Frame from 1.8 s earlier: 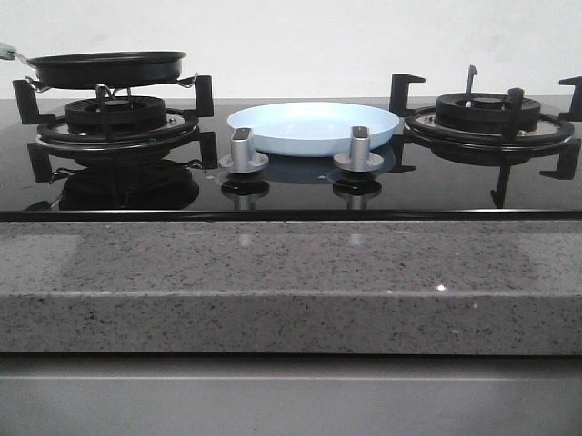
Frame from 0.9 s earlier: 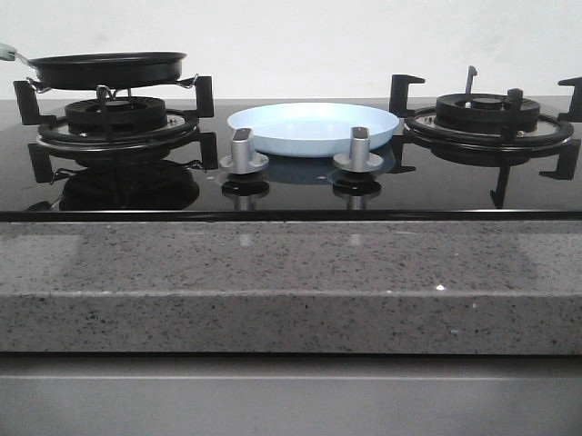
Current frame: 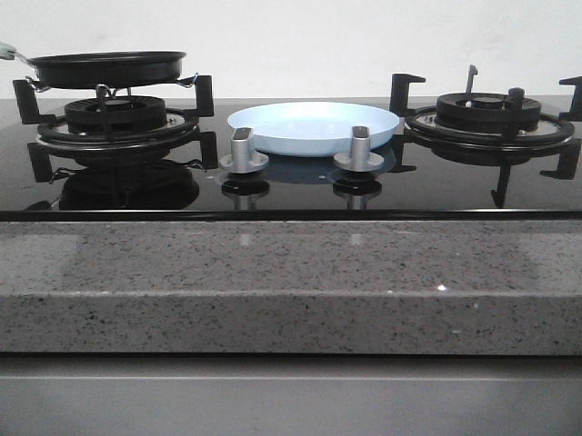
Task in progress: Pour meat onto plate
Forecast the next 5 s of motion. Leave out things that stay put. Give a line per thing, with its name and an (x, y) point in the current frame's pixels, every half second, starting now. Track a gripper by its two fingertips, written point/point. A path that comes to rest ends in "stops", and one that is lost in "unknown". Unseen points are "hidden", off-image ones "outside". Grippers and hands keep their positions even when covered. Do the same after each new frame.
light blue plate: (313, 128) (313, 128) (313, 128) (313, 128) (313, 128) (313, 128) (313, 128) (313, 128) (308, 127) (313, 77) (299, 80)
robot's right gripper: outside outside outside outside (446, 6)/(508, 18) (382, 61)/(415, 65) (365, 97)/(395, 101) (364, 116)/(394, 119) (372, 116)/(375, 117) (389, 51)/(392, 52) (375, 36)/(378, 37)

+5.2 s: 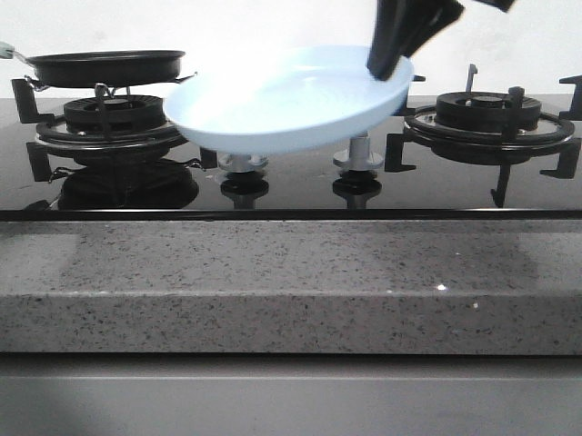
light blue plate: (288, 100) (293, 109) stops
black frying pan: (105, 70) (105, 70) (105, 70) (105, 70) (105, 70) (105, 70) (106, 61) (150, 2) (221, 9) (224, 13) hidden
brown meat slices: hidden hidden hidden hidden hidden hidden (124, 59) (177, 4) (234, 32) (245, 89) (250, 117)
robot's left gripper: outside outside outside outside outside (10, 55)/(19, 24) (14, 24)/(17, 12) outside outside outside outside

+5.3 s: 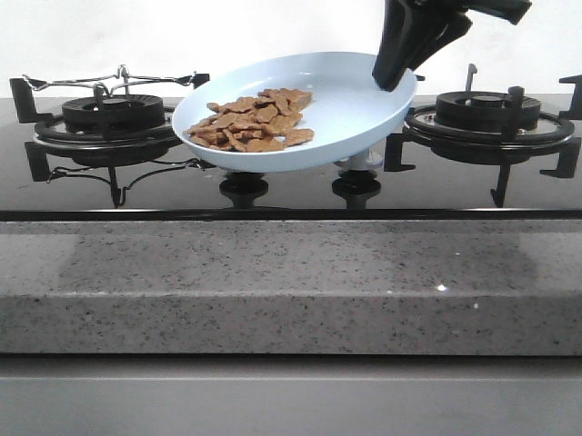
light blue plate: (294, 112) (294, 112) (294, 112) (294, 112) (294, 112) (294, 112) (294, 112) (298, 108) (306, 100) (315, 92) (309, 125)
black frying pan: hidden hidden (89, 17) (101, 63) (105, 69) stops
brown meat slices: (251, 122) (251, 122) (251, 122) (251, 122) (251, 122) (251, 122) (251, 122) (257, 117) (271, 107) (285, 96) (284, 125)
robot's left gripper: outside outside outside (6, 42)/(8, 30) (15, 58)/(19, 14) (8, 52)/(15, 29) outside outside outside outside outside
robot's right gripper: (387, 70)/(390, 71) (387, 70)/(390, 71) (387, 70)/(390, 71) (387, 70)/(390, 71) (387, 70)/(390, 71) (387, 70)/(390, 71) (387, 70)/(390, 71) (387, 70)/(390, 71) (387, 57)/(390, 58) (392, 71)/(394, 72) (378, 99)/(399, 106)

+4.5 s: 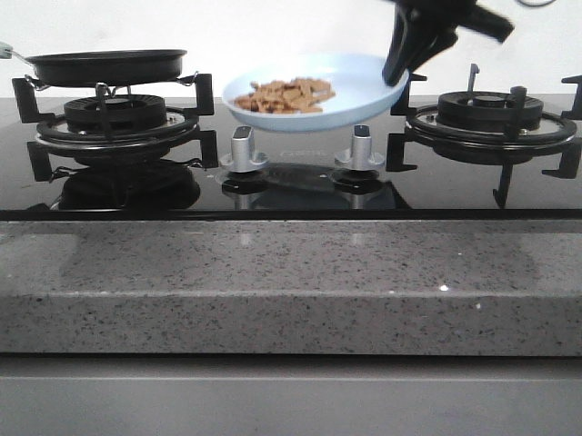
light blue plate: (315, 92) (309, 125) (308, 133) stops
brown meat slices: (285, 96) (284, 125) (284, 131) stops
robot's right gripper: (392, 71)/(394, 72) (378, 99)/(399, 106) (397, 9)/(397, 9) outside outside outside outside stops

